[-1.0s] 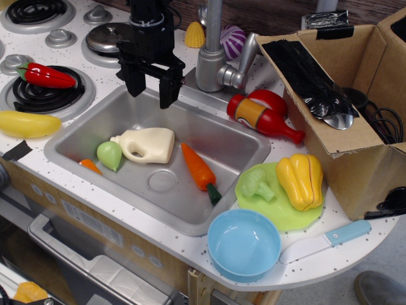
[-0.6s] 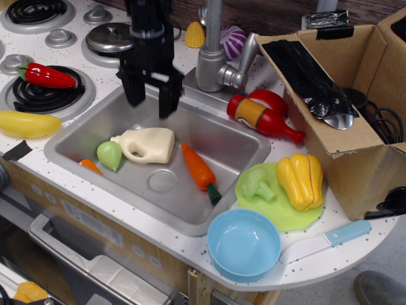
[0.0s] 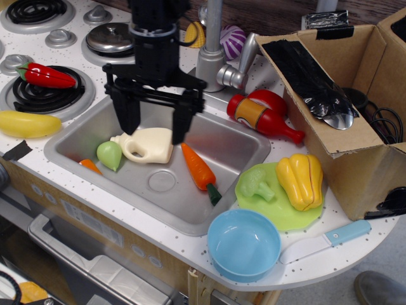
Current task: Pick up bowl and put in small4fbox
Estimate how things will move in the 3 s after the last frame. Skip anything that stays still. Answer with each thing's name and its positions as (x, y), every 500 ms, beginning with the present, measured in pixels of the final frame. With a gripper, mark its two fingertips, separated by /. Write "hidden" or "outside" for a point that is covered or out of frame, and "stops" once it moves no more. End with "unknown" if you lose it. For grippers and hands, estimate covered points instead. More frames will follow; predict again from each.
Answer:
light blue bowl: (244, 245) (244, 245) (244, 245) (234, 228) (223, 211) (249, 156) (299, 75)
black gripper: (130, 133)/(176, 143) (158, 210)/(214, 208) (172, 259)/(226, 250) (173, 244)/(211, 237) (175, 228)/(196, 224) (202, 170)/(218, 165) (246, 84)/(265, 76)

